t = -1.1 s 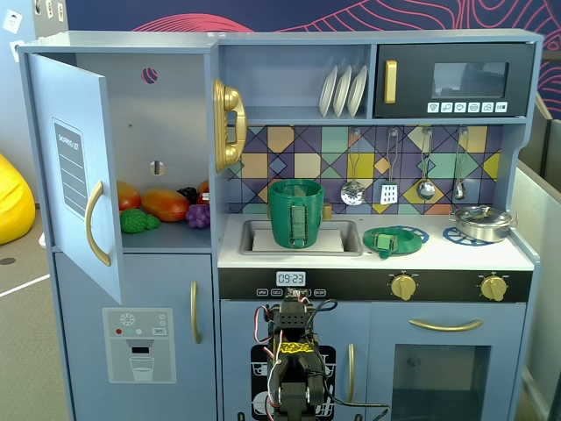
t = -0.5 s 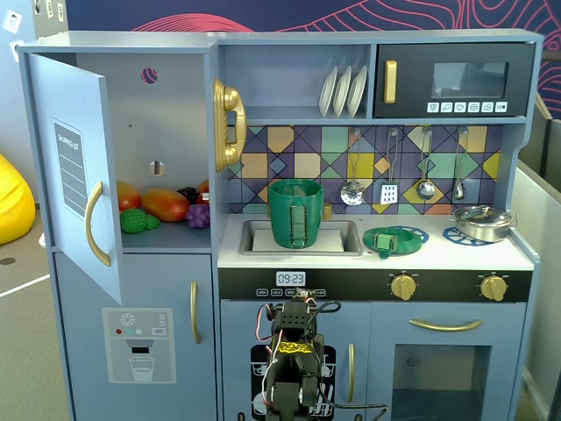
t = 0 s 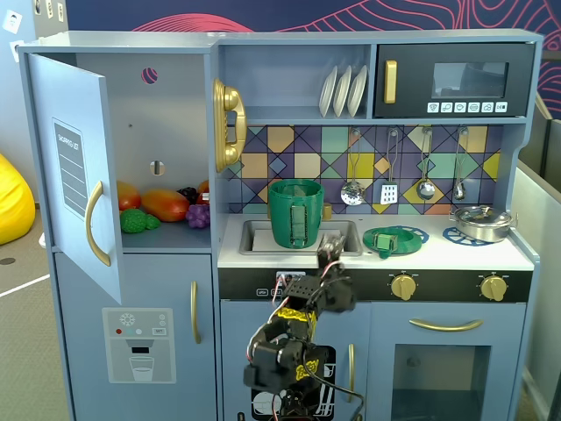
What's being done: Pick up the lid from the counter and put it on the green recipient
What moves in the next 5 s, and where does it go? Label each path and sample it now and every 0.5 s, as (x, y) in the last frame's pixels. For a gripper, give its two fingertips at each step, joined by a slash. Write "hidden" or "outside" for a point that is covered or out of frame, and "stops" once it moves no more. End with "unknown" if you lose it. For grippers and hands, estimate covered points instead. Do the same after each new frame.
green round lid: (392, 240) (392, 240) (392, 240) (392, 240) (391, 240) (390, 227) (368, 193) (323, 167) (302, 173) (295, 179) (295, 184)
black robot gripper: (339, 282)/(350, 282) (358, 260)/(382, 264) (373, 247)/(397, 251) (382, 240)/(406, 242) (383, 240)/(402, 240) (381, 227)/(396, 228) (360, 194)/(375, 196) (316, 171)/(334, 171) (298, 177)/(315, 177) (291, 181)/(308, 181) (292, 185)/(309, 185)

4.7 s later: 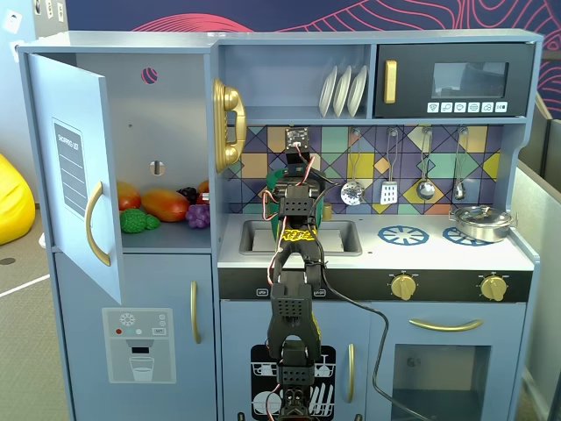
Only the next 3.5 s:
black robot gripper: (291, 182)/(308, 182) (292, 187)/(309, 187) (292, 187)/(318, 187) (292, 220)/(313, 220) (292, 253)/(309, 253) (303, 319)/(313, 319) (302, 332)/(310, 332) (302, 332)/(310, 332)

